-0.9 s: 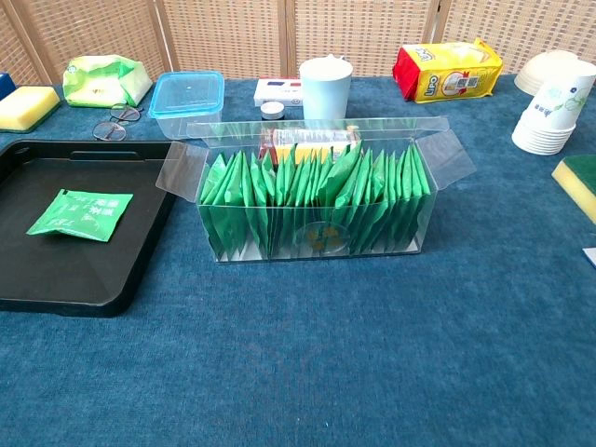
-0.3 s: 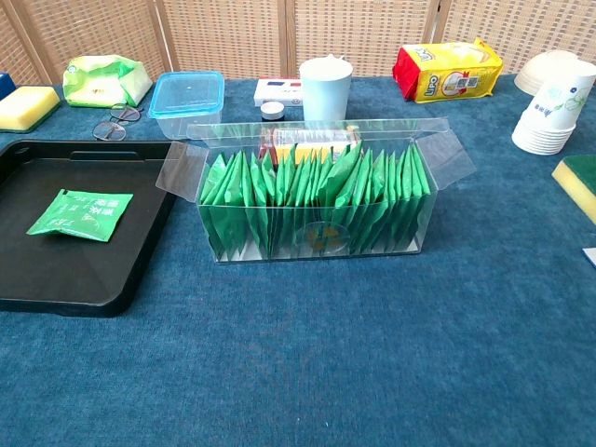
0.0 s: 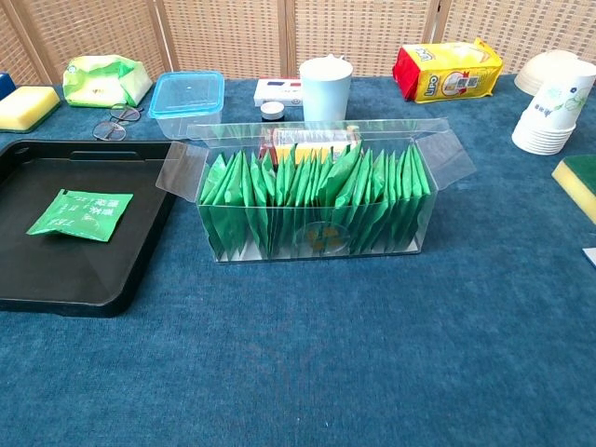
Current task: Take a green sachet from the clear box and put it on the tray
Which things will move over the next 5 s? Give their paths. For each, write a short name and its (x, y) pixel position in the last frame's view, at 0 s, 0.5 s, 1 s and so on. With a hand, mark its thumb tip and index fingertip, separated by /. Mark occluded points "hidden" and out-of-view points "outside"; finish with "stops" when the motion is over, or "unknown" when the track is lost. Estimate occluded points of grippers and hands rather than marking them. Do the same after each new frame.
clear plastic box with hinged lid: (316, 188) (316, 188) (316, 188) (316, 186) (318, 177) (319, 170) stops
five-fingered robot hand: outside (99, 128)/(142, 76) (153, 150)/(203, 89) (207, 131)/(243, 108) (230, 103)/(250, 113) (242, 90)/(257, 109) (240, 92)/(264, 82) (222, 68)/(256, 36) (164, 12)/(202, 5) (161, 88)/(226, 54) (252, 150)/(323, 120)

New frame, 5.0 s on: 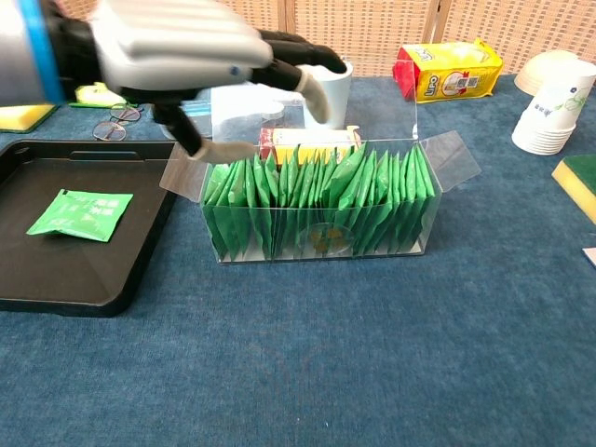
green tea sachet: (342, 185) (342, 185) (342, 185) (342, 185) (339, 188) (342, 180) (347, 169) (348, 149) (326, 47) (164, 16) (93, 95)
five-fingered robot hand: (252, 150)/(323, 120) (303, 169)/(362, 144) (317, 179)/(375, 157) (324, 185)/(367, 170) (329, 183)/(352, 176) (335, 171)/(347, 166) (340, 156)/(348, 149) (341, 127)/(345, 115) (305, 41)/(311, 27) (137, 13)/(143, 0) (68, 97)/(64, 86)

